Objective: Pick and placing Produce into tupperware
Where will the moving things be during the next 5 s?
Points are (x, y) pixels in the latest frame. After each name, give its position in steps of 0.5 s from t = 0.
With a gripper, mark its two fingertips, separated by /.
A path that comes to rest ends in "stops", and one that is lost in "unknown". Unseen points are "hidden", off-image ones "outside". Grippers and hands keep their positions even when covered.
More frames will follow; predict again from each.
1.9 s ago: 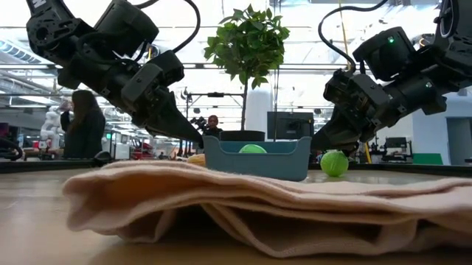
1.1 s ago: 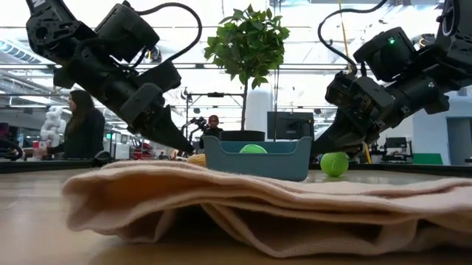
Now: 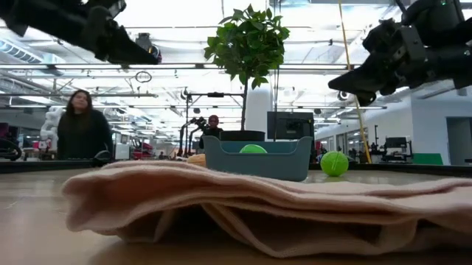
robot's left gripper: (159, 61)/(159, 61) (140, 69)/(140, 69) (130, 63)/(130, 63) (127, 66)/(127, 66) (127, 67)/(127, 66) (127, 67)/(127, 66) (127, 67)/(127, 66) (127, 67)/(127, 66) (127, 67)/(127, 66) (126, 70)/(126, 70) (126, 72)/(126, 71)
robot's right gripper: (329, 82)/(329, 82) (339, 56)/(339, 56) (353, 36)/(353, 36) (354, 48)/(354, 48) (342, 66)/(342, 66) (334, 62)/(334, 63) (323, 40)/(323, 40) (310, 82)/(310, 82) (305, 77)/(305, 77) (313, 77)/(312, 77) (318, 100)/(302, 100)

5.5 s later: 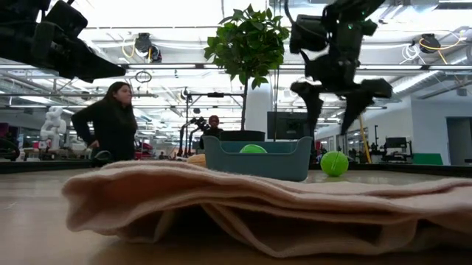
light green toy fruit with stem: (334, 163) (334, 163) (333, 163) (334, 163) (330, 160) (318, 138) (305, 104) (302, 79) (298, 54) (284, 51) (270, 48)
robot's right gripper: (339, 129)/(313, 126) (351, 150)/(321, 144) (349, 158)/(319, 151) (348, 167)/(318, 158) (343, 166)/(324, 160) (325, 144)/(308, 139) (312, 101)/(299, 98) (305, 68)/(295, 70) (298, 49)/(292, 58) (293, 47)/(287, 56) (272, 45)/(266, 57)

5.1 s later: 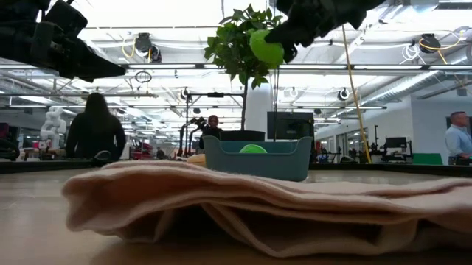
light green toy fruit with stem: (267, 47) (264, 51) (265, 83) (270, 112) (274, 127) (276, 129) (274, 139) (275, 144) (276, 145) (276, 145) (277, 152)
blue plastic container: (257, 159) (257, 159) (257, 159) (257, 159) (257, 159) (257, 159) (259, 159) (261, 159) (263, 160) (264, 160) (270, 160)
bright green toy vegetable: (253, 158) (253, 158) (253, 158) (253, 158) (253, 158) (253, 158) (249, 158) (247, 158) (248, 158) (245, 158) (242, 158)
robot's right gripper: (268, 41)/(262, 53) (265, 32)/(258, 46) (273, 80)/(263, 90) (273, 115)/(263, 123) (285, 126)/(267, 127) (289, 131)/(267, 127) (289, 145)/(265, 139) (288, 147)/(264, 140) (293, 149)/(268, 143) (291, 149)/(266, 141) (293, 156)/(267, 149)

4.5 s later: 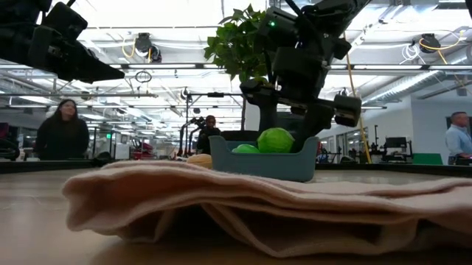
light green toy fruit with stem: (276, 144) (277, 151) (277, 157) (273, 158) (273, 158) (276, 158) stops
bright green toy vegetable: (246, 158) (243, 158) (242, 158) (238, 158) stops
robot's right gripper: (291, 148)/(265, 141) (292, 155)/(266, 148) (297, 161)/(267, 153) (287, 151)/(259, 140) (262, 105)/(248, 97) (252, 110)/(252, 109) (252, 126)/(252, 126) (250, 124)/(250, 124) (251, 146)/(251, 146) (250, 142)/(250, 142) (249, 140)/(249, 140)

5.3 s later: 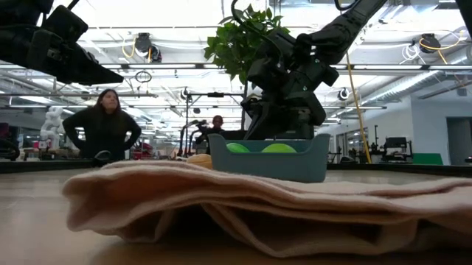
robot's left gripper: (123, 80)/(123, 80) (123, 80)/(123, 80) (123, 80)/(123, 80) (123, 80)/(123, 80) (123, 82)/(122, 82) (123, 82)/(122, 82) (123, 82)/(122, 82) (123, 82)/(122, 82) (124, 83)/(123, 83) (124, 84)/(123, 83) (141, 76)/(141, 75)
robot's right gripper: (249, 139)/(249, 139) (248, 139)/(248, 139) (249, 138)/(249, 138) (246, 125)/(246, 125) (264, 55)/(264, 55) (312, 29)/(312, 29) (332, 39)/(332, 39) (335, 51)/(335, 51) (341, 54)/(341, 54) stops

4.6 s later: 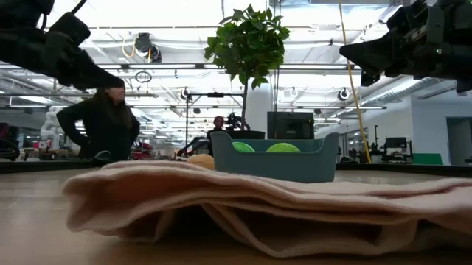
tan oval toy produce: (201, 163) (201, 163) (201, 163) (201, 163) (201, 163) (201, 163) (201, 163) (201, 163) (202, 160) (187, 113) (172, 66)
robot's left gripper: (124, 85)/(124, 84) (149, 77)/(149, 77) (182, 109)/(182, 109) (204, 118)/(202, 117) (204, 134)/(201, 133) (208, 158)/(204, 163) (206, 168)/(201, 176) (204, 170)/(201, 175) (205, 166)/(201, 171) (200, 123)/(195, 125) (183, 78)/(176, 75)
robot's right gripper: (341, 55)/(341, 55) (341, 55)/(341, 55) (341, 57)/(341, 57) (341, 62)/(341, 62) stops

